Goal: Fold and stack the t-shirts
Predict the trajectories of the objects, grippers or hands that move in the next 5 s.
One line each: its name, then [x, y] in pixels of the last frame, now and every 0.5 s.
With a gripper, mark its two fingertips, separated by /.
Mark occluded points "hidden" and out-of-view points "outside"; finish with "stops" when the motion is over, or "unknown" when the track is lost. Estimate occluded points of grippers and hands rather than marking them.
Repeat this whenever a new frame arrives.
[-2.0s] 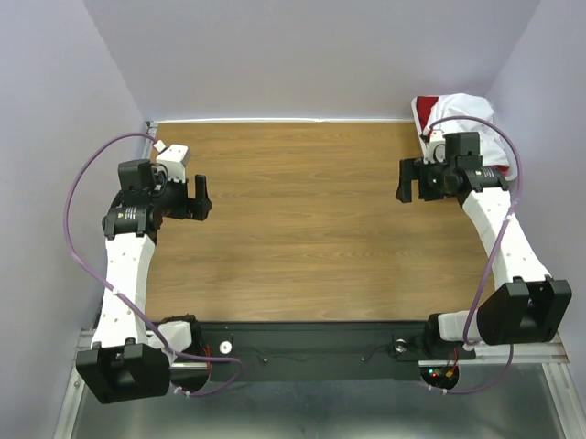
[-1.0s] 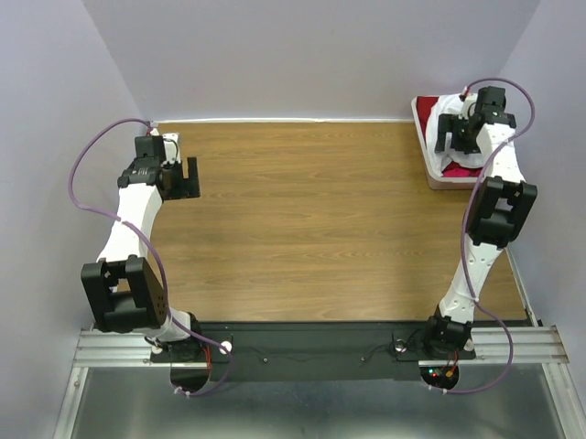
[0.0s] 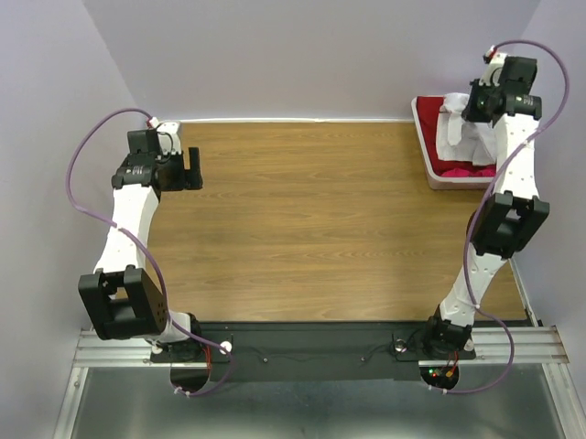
white t-shirt: [471, 132] [439, 138] [331, 198] [317, 208] [317, 208] [315, 208] [316, 180] [310, 180] [314, 180] [323, 190] [324, 218]
robot's left gripper: [172, 181]/[202, 181] [173, 149]/[202, 151] [173, 144]/[202, 147] [199, 168]/[225, 177] [251, 199]/[271, 214] [266, 201]/[266, 201] [230, 159]/[230, 159] [220, 161]/[220, 161] [216, 162]/[216, 162] [218, 171]/[218, 171] [218, 201]/[218, 201]
robot's right gripper: [465, 113]/[465, 113] [425, 83]/[425, 83] [289, 166]/[289, 165] [319, 167]/[338, 160] [365, 190]/[383, 187] [374, 196]/[375, 196] [395, 160]/[395, 160] [396, 151]/[396, 151] [404, 132]/[404, 132] [411, 145]/[411, 145] [426, 151]/[426, 151]

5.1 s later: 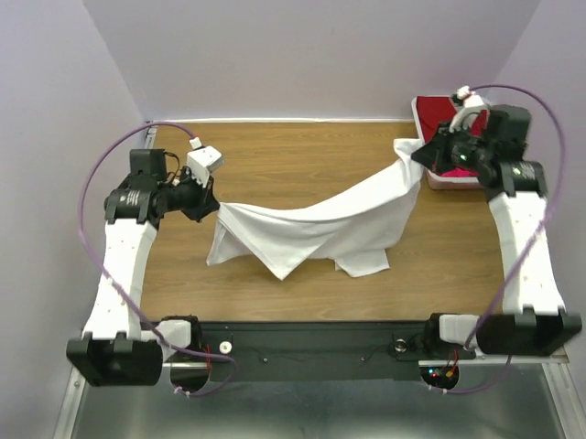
white t-shirt: [324, 224] [309, 234] [306, 232] [306, 232] [306, 232] [306, 232] [306, 232] [305, 231] [307, 228] [326, 223] [321, 226]
robot's left gripper: [219, 205]/[219, 205] [213, 208]/[213, 209] [215, 194]/[226, 202] [261, 255]/[265, 266] [268, 260]/[273, 271] [262, 267]/[263, 268] [263, 248]/[263, 248] [250, 238]/[250, 238] [232, 214]/[232, 214] [216, 226]/[216, 226] [212, 210]/[212, 210]
robot's right gripper: [414, 153]/[414, 153] [376, 193]/[380, 193] [375, 180]/[394, 181] [375, 180]/[389, 181] [375, 181]/[389, 181] [375, 182]/[389, 183] [373, 184]/[390, 184] [367, 189]/[378, 190] [383, 174]/[383, 174] [398, 194]/[398, 194] [391, 181]/[391, 181]

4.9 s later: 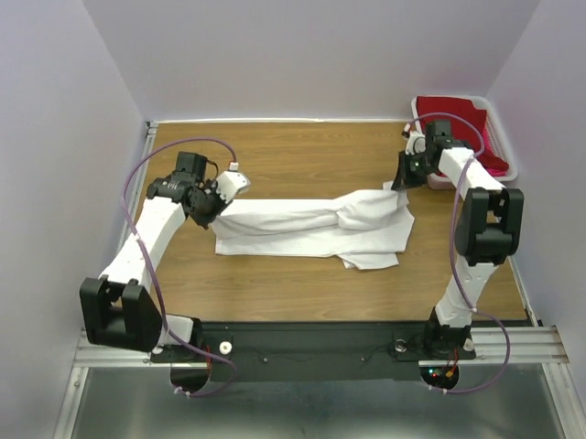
white t-shirt: [320, 227] [325, 221] [325, 221] [325, 221] [324, 221] [323, 221] [324, 221] [320, 219] [306, 192] [333, 183] [333, 221]
robot's left gripper: [213, 219]/[213, 219] [214, 211]/[214, 211] [218, 211]/[218, 211] [220, 211]/[220, 211] [220, 211]/[220, 211] [220, 211]/[220, 211] [220, 211]/[220, 211] [212, 197]/[212, 197] [194, 148]/[194, 148] [154, 165]/[154, 165] [159, 159]/[159, 159]
robot's right gripper: [393, 189]/[393, 189] [381, 181]/[401, 182] [383, 192]/[393, 192] [368, 213]/[380, 214] [366, 212]/[373, 213] [367, 212]/[373, 213] [370, 210]/[374, 210] [376, 186]/[376, 186] [417, 118]/[417, 118] [503, 101]/[503, 101] [481, 84]/[481, 84]

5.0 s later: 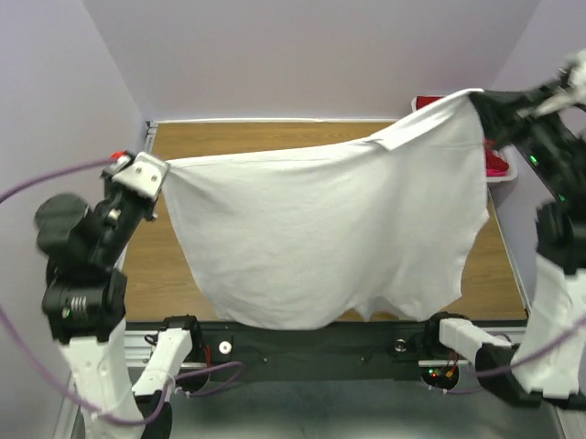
white t-shirt: [333, 221] [313, 241] [313, 234] stops
robot's left gripper: [159, 159]/[159, 159] [201, 182]/[201, 182] [210, 171]/[210, 171] [207, 174]/[207, 174] [204, 204]/[204, 204] [205, 218]/[207, 220] [203, 204]/[210, 212] [209, 192]/[218, 199] [210, 199]/[219, 205] [208, 200]/[217, 206] [205, 203]/[210, 206]
robot's right gripper: [481, 84]/[481, 84] [399, 135]/[399, 135] [379, 145]/[379, 145] [383, 143]/[383, 143] [382, 183]/[382, 183] [381, 198]/[381, 198] [379, 195]/[391, 199] [377, 169]/[386, 171] [373, 171]/[381, 173] [375, 173]/[375, 173] [379, 169]/[379, 169]

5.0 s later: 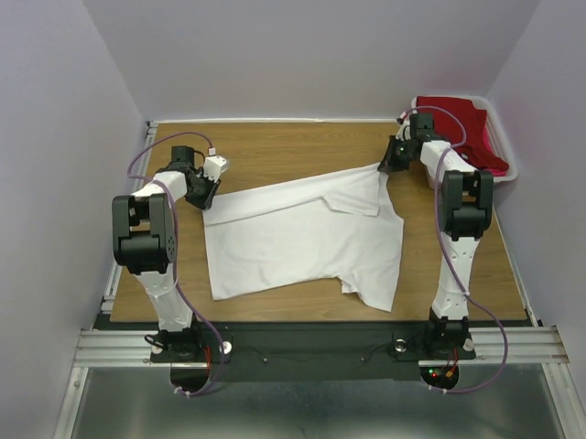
white t-shirt: [309, 233] [307, 232] [307, 231] [305, 228] [302, 210] stops
robot's left gripper: [205, 203]/[210, 206] [201, 197]/[210, 202] [202, 192]/[211, 196] [205, 195]/[211, 198] [197, 171]/[210, 177] [197, 206]/[209, 217] [205, 238]/[215, 249] [205, 244]/[215, 256] [207, 254]/[212, 260] [208, 255]/[208, 255] [206, 253]/[206, 253]
robot's right gripper: [379, 169]/[379, 169] [373, 168]/[383, 170] [372, 154]/[377, 154] [361, 178]/[366, 178] [355, 160]/[376, 159] [373, 212]/[385, 202] [374, 255]/[382, 244] [374, 265]/[381, 256] [377, 260]/[380, 256] [381, 258]/[381, 258] [386, 241]/[386, 241]

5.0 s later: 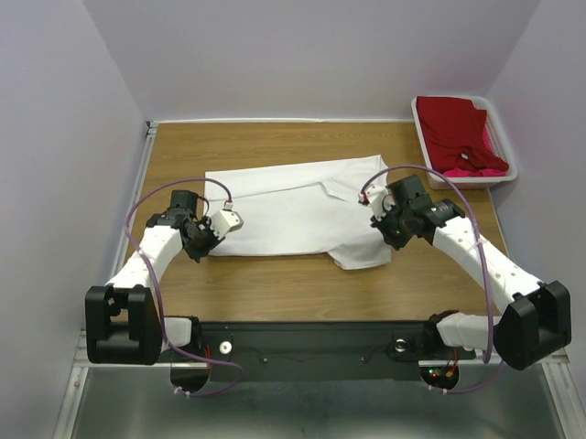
white t-shirt: [303, 211] [301, 199] [300, 194] [298, 193] [298, 193] [298, 193] [298, 205] [299, 212] stops
robot's left gripper: [206, 253]/[206, 253] [208, 220]/[208, 220] [208, 205]/[208, 205] [202, 195]/[208, 201] [191, 213]/[204, 222] [200, 222]/[207, 226] [200, 237]/[200, 237] [190, 217]/[203, 228] [289, 213]/[293, 228] [326, 218]/[327, 231] [331, 222]/[332, 232]
robot's right gripper: [386, 241]/[386, 241] [378, 199]/[378, 199] [373, 183]/[373, 183] [369, 178]/[379, 171] [386, 202]/[396, 199] [383, 216]/[388, 215] [390, 225]/[390, 225] [391, 220]/[400, 217] [376, 219]/[382, 219] [372, 221]/[380, 221] [373, 228]/[379, 228]

